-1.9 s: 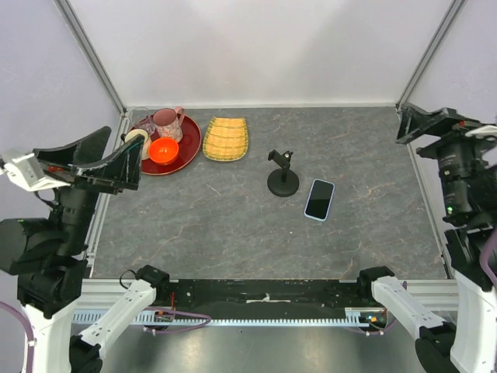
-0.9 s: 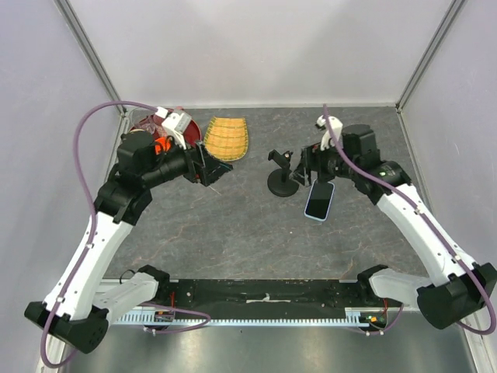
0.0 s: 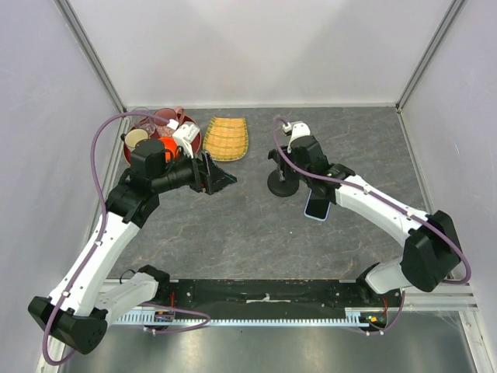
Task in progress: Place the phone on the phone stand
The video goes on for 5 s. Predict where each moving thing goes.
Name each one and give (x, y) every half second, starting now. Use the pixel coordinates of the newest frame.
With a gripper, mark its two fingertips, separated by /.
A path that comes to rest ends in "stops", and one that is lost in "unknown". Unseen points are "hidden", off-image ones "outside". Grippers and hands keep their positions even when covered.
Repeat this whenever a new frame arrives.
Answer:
black phone stand: (283, 175) (277, 173) (248, 200) (246, 202) stops
robot's left gripper: (222, 173)/(236, 178) (222, 173)/(236, 179) (226, 184)/(237, 188) (223, 193)/(238, 200) (226, 194)/(240, 200) (233, 191)/(240, 194) (235, 191)/(235, 191) (236, 190)/(236, 190) (231, 194)/(242, 198) (223, 168)/(237, 173) (223, 169)/(236, 172)
robot's right gripper: (279, 168)/(289, 166) (272, 172)/(278, 169) (249, 197)/(252, 192) (249, 199)/(251, 194) (248, 202)/(253, 193) (246, 197)/(249, 192) (244, 195)/(247, 191) (246, 191)/(249, 189) (251, 201)/(261, 196) (265, 190)/(286, 183) (305, 182)/(330, 187)

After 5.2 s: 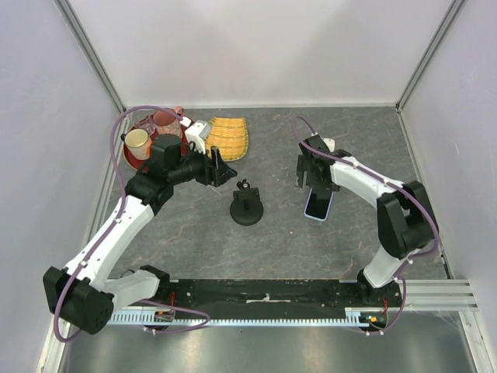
robot's right gripper: (304, 186)/(329, 188) (309, 191)/(333, 194) (307, 195)/(330, 203) (310, 194)/(330, 204) (319, 196)/(329, 201) (314, 191)/(336, 201) (309, 192)/(331, 201) (310, 193)/(331, 204) (309, 193)/(330, 205) stops

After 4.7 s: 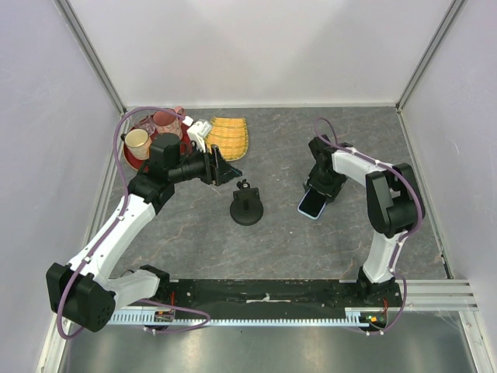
phone in light blue case: (316, 199) (316, 200) (309, 187) (284, 170) (268, 165) (265, 170) (270, 179) (272, 182) (273, 188) (274, 193) (274, 196)
robot's left gripper: (232, 169)/(241, 172) (232, 169)/(241, 172) (235, 170)/(244, 174) (249, 177)/(256, 188) (248, 175)/(256, 186) (254, 184)/(255, 184) (257, 195)/(257, 195) (257, 196)/(257, 197) (259, 201)/(259, 201) (260, 206)/(260, 206) (260, 209)/(260, 209)
robot's right gripper: (311, 195)/(326, 203) (311, 196)/(327, 206) (304, 176)/(322, 185) (277, 155)/(295, 158) (258, 163)/(275, 169) (252, 163)/(276, 169) (286, 183)/(313, 170) (310, 179)/(338, 168) (282, 183)/(300, 170) (282, 187)/(285, 180) (279, 191)/(280, 188)

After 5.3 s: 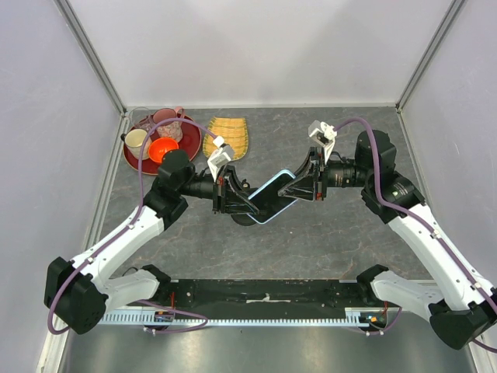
phone in light blue case: (274, 197) (277, 194) (313, 168) (314, 169) (313, 171) (297, 187) (273, 214) (272, 198) stops
robot's left gripper: (260, 209)/(260, 210) (261, 200)/(261, 206) (225, 172)/(242, 178) (228, 190)/(245, 197) (231, 195)/(242, 200) (237, 196)/(237, 196) (239, 197)/(239, 197) (231, 191)/(235, 194) (226, 188)/(231, 191) (230, 187)/(236, 191) (233, 189)/(238, 192)
robot's right gripper: (278, 191)/(279, 189) (279, 190)/(279, 188) (317, 164)/(319, 163) (317, 166)/(320, 165) (317, 167)/(319, 166) (305, 177)/(307, 175) (277, 210)/(277, 208) (275, 195)/(276, 193) stops

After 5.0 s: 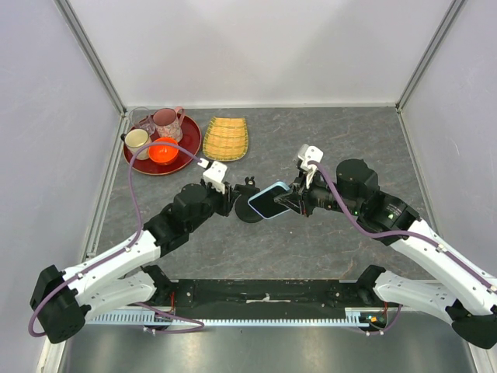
phone in light blue case: (271, 200) (270, 201) (268, 204) (255, 221) (240, 220) (244, 218) (246, 214) (248, 206) (246, 203) (247, 199) (256, 188)
black phone stand: (250, 202) (251, 202) (255, 204) (265, 223) (266, 223) (265, 222) (259, 219) (253, 215) (251, 212) (252, 209) (261, 200)
robot's left gripper: (234, 189)/(238, 191) (237, 189)/(239, 189) (244, 194)/(244, 194) (251, 206)/(252, 207) (252, 208)/(252, 209) (250, 208)/(250, 208) (243, 203)/(243, 204) (235, 193)/(236, 194) (229, 192)/(229, 192) (229, 193)/(229, 193) (217, 180)/(226, 186)
robot's right gripper: (275, 197)/(276, 195) (275, 197)/(276, 195) (271, 200)/(272, 198) (256, 219)/(255, 217) (240, 222)/(239, 219) (244, 219)/(243, 217) (247, 215)/(247, 212) (252, 201)/(254, 199) (243, 197)/(246, 196) (243, 197)/(246, 195) (260, 179)/(262, 177)

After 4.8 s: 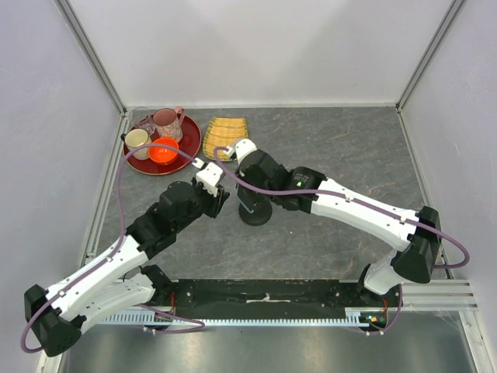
phone in light blue case: (249, 193) (267, 180) (271, 179) (274, 179) (275, 180) (276, 178) (285, 177) stops
black phone stand: (255, 204) (272, 194) (275, 192) (277, 192) (277, 192) (277, 192) (283, 190) stops
robot's left gripper: (223, 189)/(228, 192) (215, 179)/(224, 185) (233, 190)/(242, 199) (239, 190)/(247, 199) (239, 189)/(247, 197) (240, 188)/(247, 196) (240, 188)/(247, 196) (252, 183)/(260, 192) (270, 168)/(274, 180) (279, 172)/(279, 179) (277, 175)/(277, 184)
robot's right gripper: (249, 189)/(251, 187) (266, 177)/(270, 174) (280, 186)/(294, 178) (297, 183)/(315, 174) (288, 200)/(303, 190) (283, 191)/(298, 185) (297, 186)/(314, 180) (291, 196)/(307, 185) (293, 197)/(306, 188) (295, 197)/(307, 189) (296, 189)/(310, 183)

